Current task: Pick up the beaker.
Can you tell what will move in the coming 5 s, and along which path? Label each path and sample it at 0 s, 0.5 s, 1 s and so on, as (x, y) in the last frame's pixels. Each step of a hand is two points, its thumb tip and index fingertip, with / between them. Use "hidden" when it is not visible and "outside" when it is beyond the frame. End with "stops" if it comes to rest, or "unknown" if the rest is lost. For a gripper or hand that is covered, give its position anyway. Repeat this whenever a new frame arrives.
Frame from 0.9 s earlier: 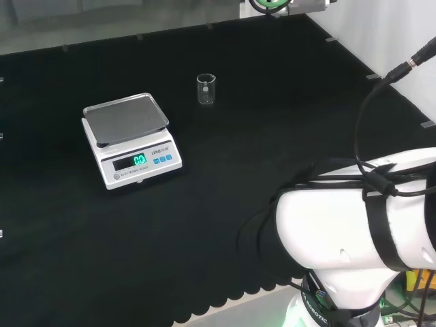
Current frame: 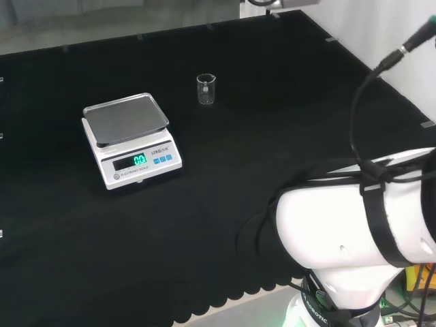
white five-fingered robot hand: outside outside outside outside (176, 7)/(200, 1) (163, 27)/(178, 4) (158, 44)/(172, 17) (162, 57)/(177, 31) (172, 69)/(188, 43) (180, 75)/(196, 51) (182, 79)/(198, 55)

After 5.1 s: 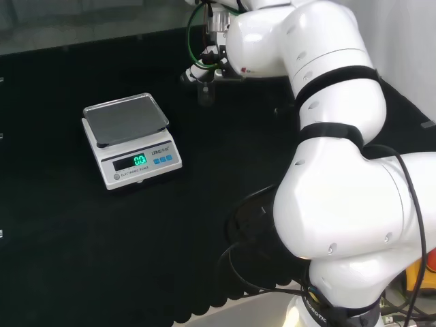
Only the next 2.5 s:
small clear glass beaker: (206, 89) (206, 89) (207, 90) (205, 86) (201, 76) (196, 58)
white five-fingered robot hand: (183, 80)/(198, 56) (188, 88)/(201, 63) (197, 96)/(202, 75) (197, 95)/(200, 75) (192, 84)/(195, 64) (187, 64)/(190, 44)

